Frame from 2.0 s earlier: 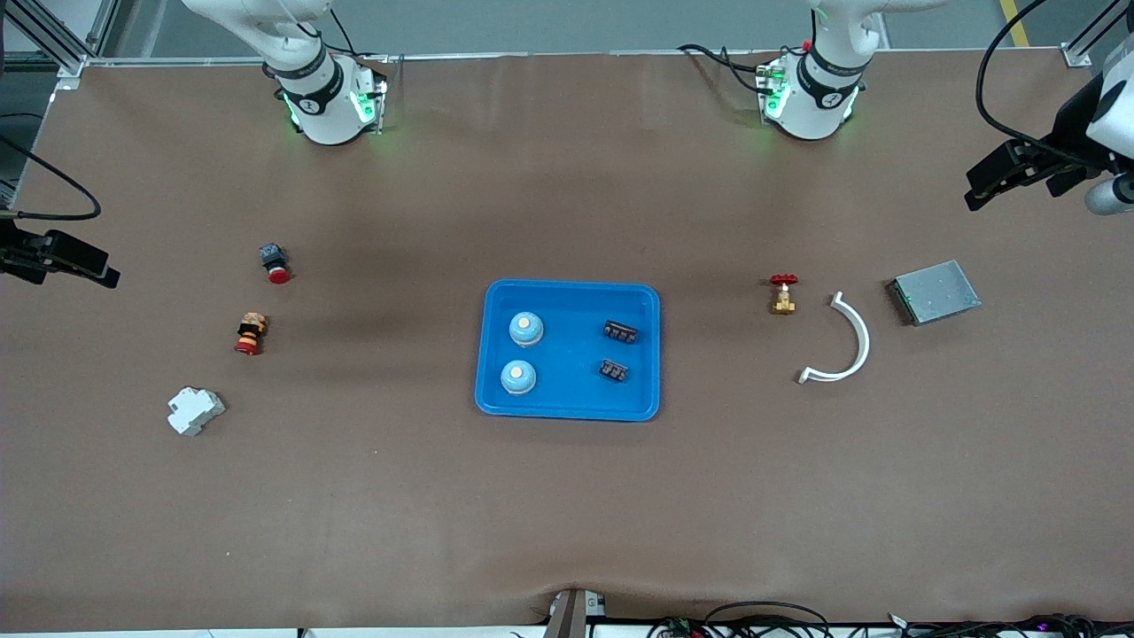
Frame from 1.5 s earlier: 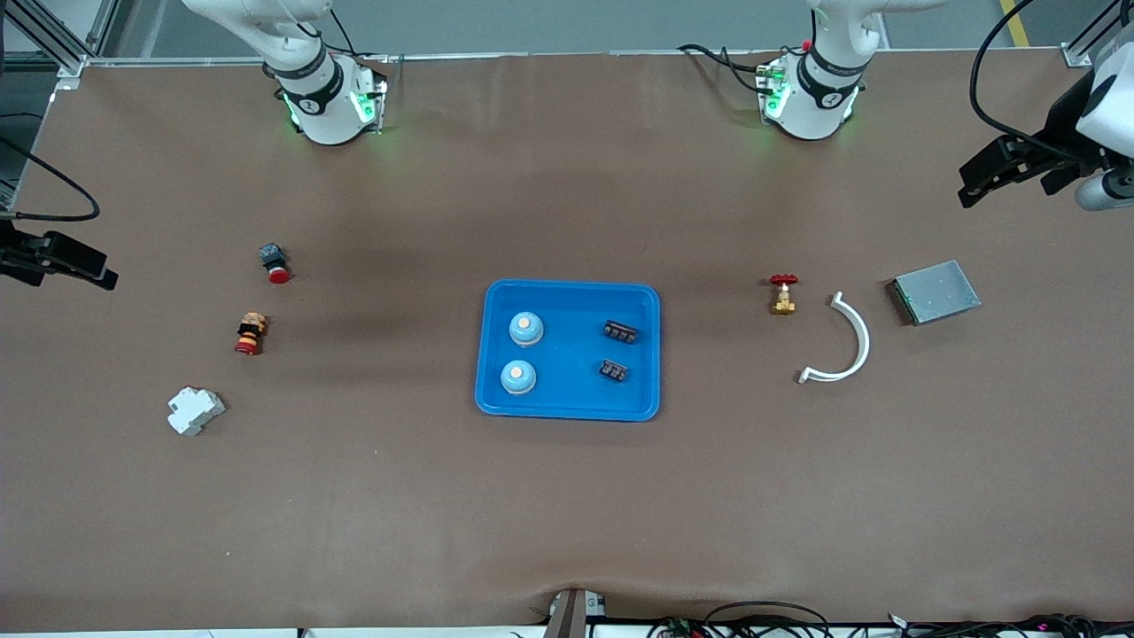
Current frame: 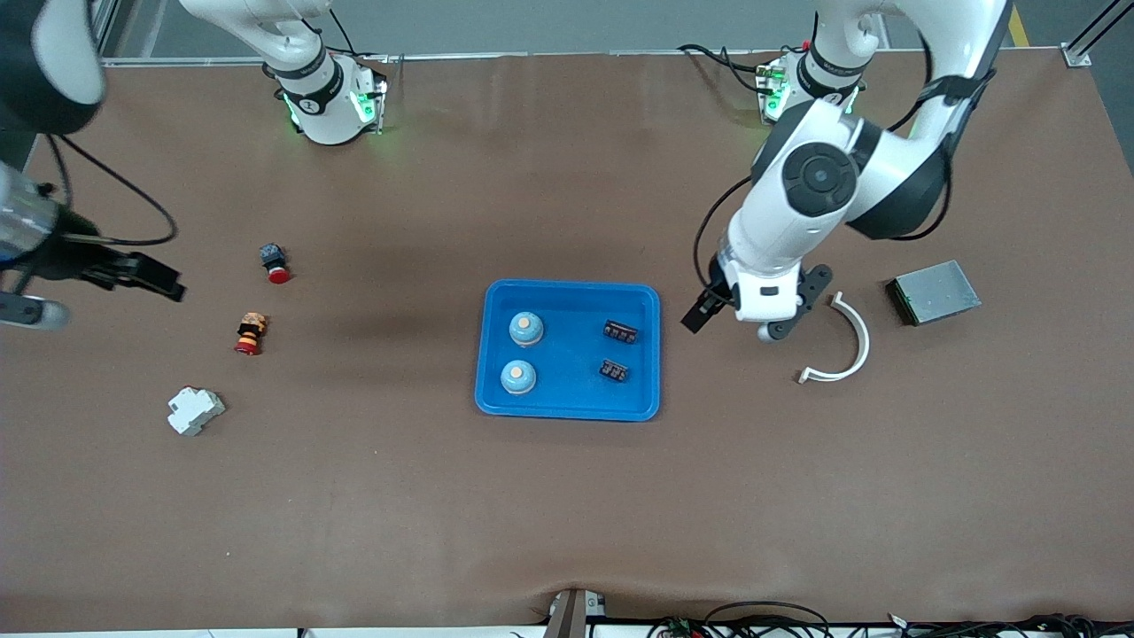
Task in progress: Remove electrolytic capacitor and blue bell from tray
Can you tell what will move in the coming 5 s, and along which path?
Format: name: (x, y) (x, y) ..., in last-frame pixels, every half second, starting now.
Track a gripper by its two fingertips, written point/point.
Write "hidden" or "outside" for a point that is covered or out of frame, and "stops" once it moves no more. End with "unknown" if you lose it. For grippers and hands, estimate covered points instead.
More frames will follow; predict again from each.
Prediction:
blue bell: (526, 328) (526, 328) (526, 328) (526, 328) (526, 328) (526, 328) (523, 332) (519, 337) (515, 343) (433, 341) (368, 331)
robot's left gripper: (694, 322)/(728, 283) (652, 338)/(676, 296) (633, 347)/(651, 304) (626, 354)/(639, 313) (625, 354)/(632, 317) (615, 332)/(618, 319) (632, 357)/(636, 343) (710, 399)/(716, 383) (830, 395)/(838, 378) (886, 373)/(896, 358) (880, 346)/(890, 332)
robot's right gripper: (117, 285)/(179, 295) (277, 281)/(331, 300) (403, 300)/(450, 321) (462, 315)/(503, 336) (492, 319)/(531, 340) (502, 321)/(540, 343) (506, 321)/(544, 342) (517, 324)/(543, 338) (505, 328)/(533, 342) (422, 332)/(456, 341) (347, 326)/(382, 328)

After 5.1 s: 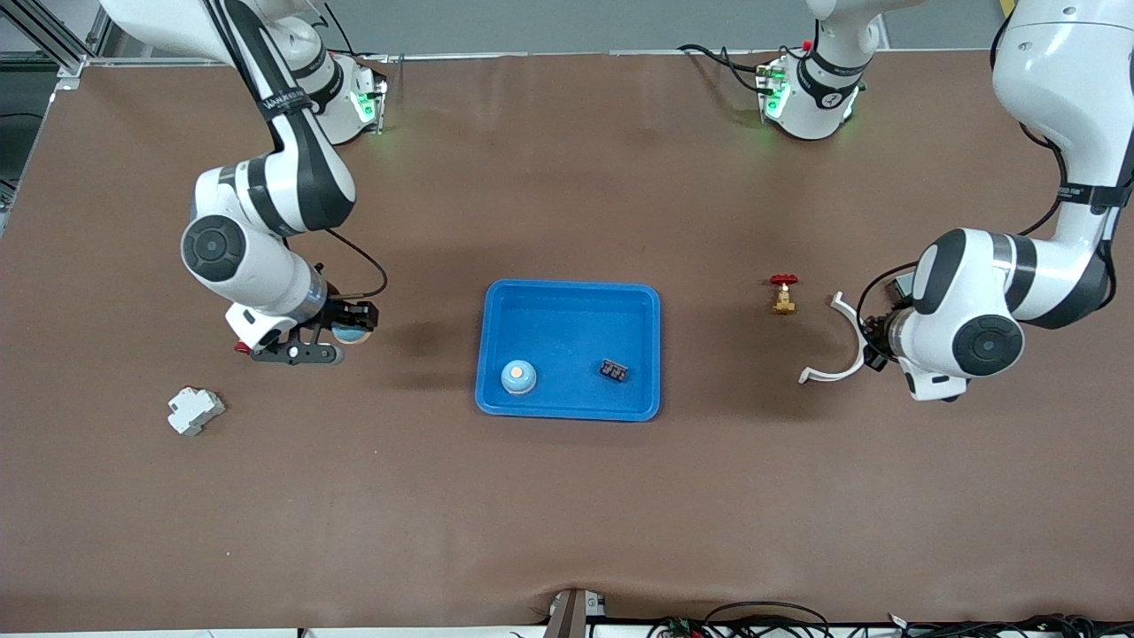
blue bell: (351, 328) (315, 329) (292, 335) (285, 338) (293, 343) stops
robot's left gripper: (873, 337)/(883, 323) (837, 332)/(846, 319) (818, 344)/(826, 329) (809, 361)/(831, 321) (757, 385)/(773, 339) (664, 405)/(674, 358) (625, 397)/(637, 358) (611, 401)/(623, 366) (606, 389)/(613, 370) (626, 386)/(632, 370) (712, 346)/(719, 328)
robot's right gripper: (335, 325)/(370, 326) (300, 328)/(333, 326) (276, 336)/(309, 332) (269, 339)/(301, 335) (278, 344)/(309, 340) (280, 349)/(311, 345) (282, 351)/(313, 347) (274, 351)/(318, 345) (269, 349)/(315, 343) (341, 348)/(389, 350) (432, 343)/(478, 355)

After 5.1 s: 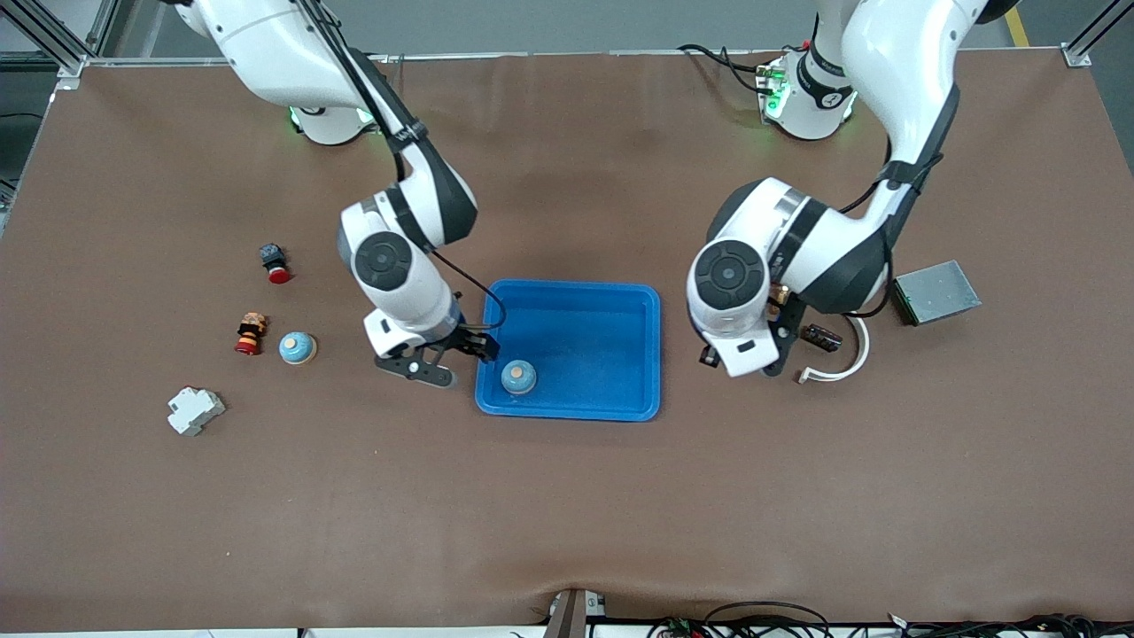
blue bell: (517, 376) (517, 376) (517, 376) (517, 376) (517, 376) (517, 376) (517, 376) (494, 379) (434, 388) (368, 393) (301, 392)
robot's left gripper: (722, 341)/(729, 323) (763, 300)/(771, 283) (760, 286)/(768, 270) (753, 283)/(762, 268) (738, 285)/(746, 269) (701, 281)/(708, 266) (715, 289)/(723, 274) (742, 302)/(749, 287) (751, 334)/(767, 299) (828, 393)/(858, 344) (980, 391)/(1021, 348)
robot's right gripper: (442, 346)/(488, 358) (480, 360)/(524, 376) (488, 369)/(531, 386) (490, 370)/(533, 389) (499, 368)/(540, 386) (506, 374)/(534, 386) (505, 372)/(533, 385) (492, 366)/(522, 377) (434, 383)/(468, 389) (342, 391)/(376, 389) (281, 396)/(314, 390)

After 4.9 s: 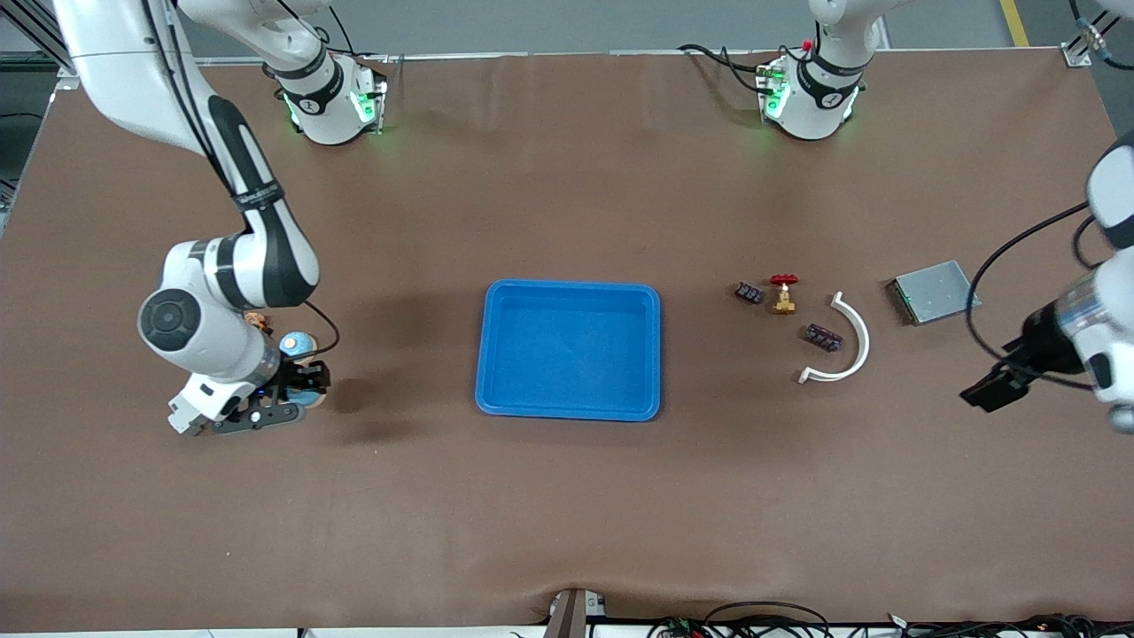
blue bell: (305, 392) (276, 396) stops
robot's left gripper: (968, 399)/(1007, 354) (1006, 316)/(1065, 279) (1052, 236)/(1132, 220) (1041, 232)/(1124, 219) (1060, 228)/outside (1071, 227)/outside (1078, 219)/outside stops
robot's right gripper: (289, 395)/(322, 389) (255, 402)/(288, 394) (260, 403)/(292, 394) (266, 403)/(297, 395) (269, 405)/(300, 398) (265, 407)/(296, 399) (267, 408)/(298, 400) (263, 408)/(302, 398) (255, 414)/(302, 403) (229, 388)/(277, 380) (178, 333)/(232, 331)

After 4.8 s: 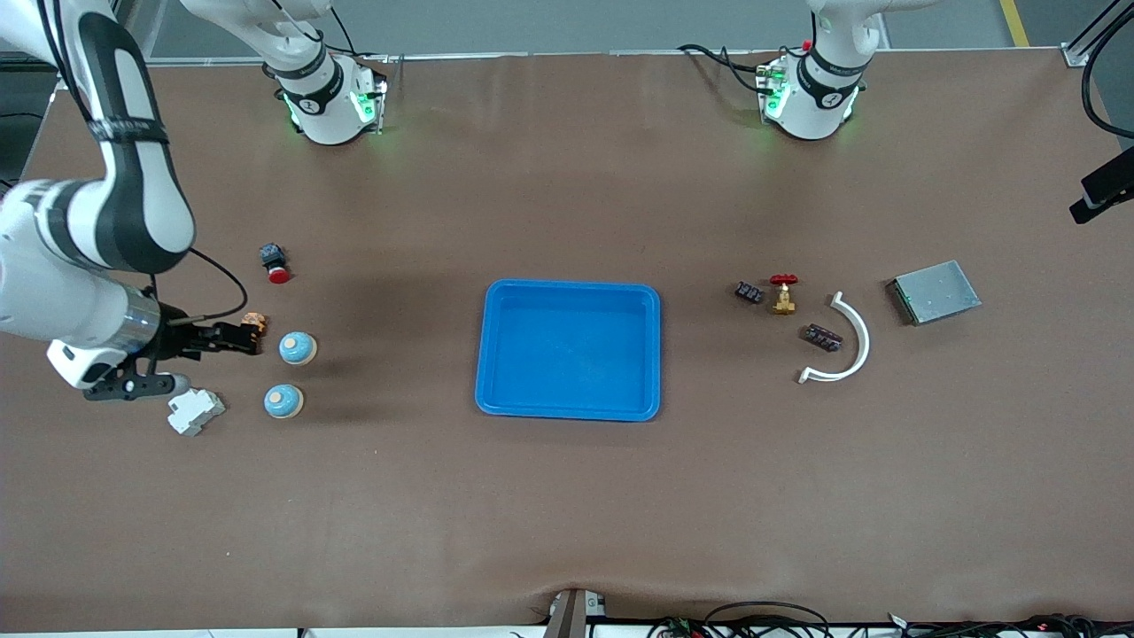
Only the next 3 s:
robot's left gripper: (1077, 217)/outside (1080, 216)/outside (1080, 201)/outside (1060, 203)/outside (1019, 197)/(1099, 192) (1022, 193)/(1103, 188) (1029, 191)/(1110, 185)
robot's right gripper: (202, 355)/(253, 350) (142, 317)/(201, 316) (106, 289)/(171, 289) (92, 274)/(157, 275) (81, 269)/(148, 267) (71, 275)/(140, 271) (64, 281)/(133, 277)

